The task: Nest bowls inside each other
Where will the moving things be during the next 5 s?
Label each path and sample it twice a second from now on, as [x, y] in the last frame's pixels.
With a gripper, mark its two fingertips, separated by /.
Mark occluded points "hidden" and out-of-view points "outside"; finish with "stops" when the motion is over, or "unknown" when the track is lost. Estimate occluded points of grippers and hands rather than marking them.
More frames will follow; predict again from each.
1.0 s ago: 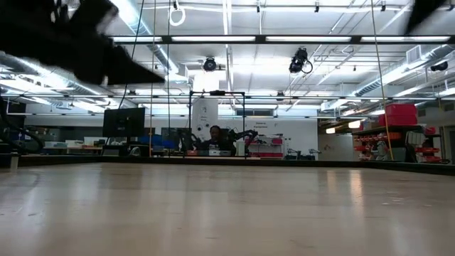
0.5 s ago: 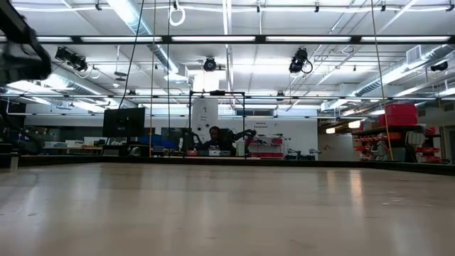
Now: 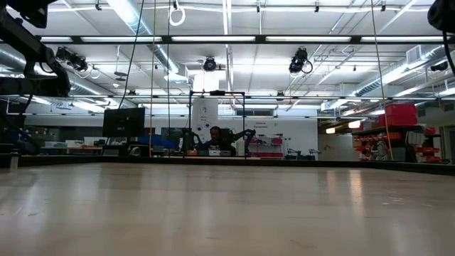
robot's left gripper: outside outside outside outside [73, 13]/[68, 6] [88, 61]/[84, 56] [81, 9]/[73, 3] [113, 55]/[108, 51] [128, 89]/[126, 87] [123, 81]/[121, 79] [122, 88]/[122, 86]
robot's right gripper: outside outside [407, 2]/[405, 4] outside [380, 50]/[379, 50] [371, 63]/[371, 64] [373, 62]/[373, 63] [373, 63]/[373, 64] [358, 77]/[358, 77] [364, 68]/[364, 68] [362, 59]/[362, 59]

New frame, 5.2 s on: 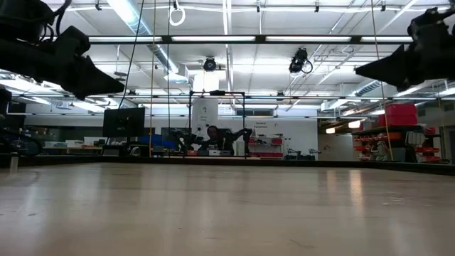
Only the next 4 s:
robot's right gripper: [356, 68]/[356, 68] [349, 74]/[349, 74] [347, 103]/[346, 103] [347, 112]/[347, 112] stops

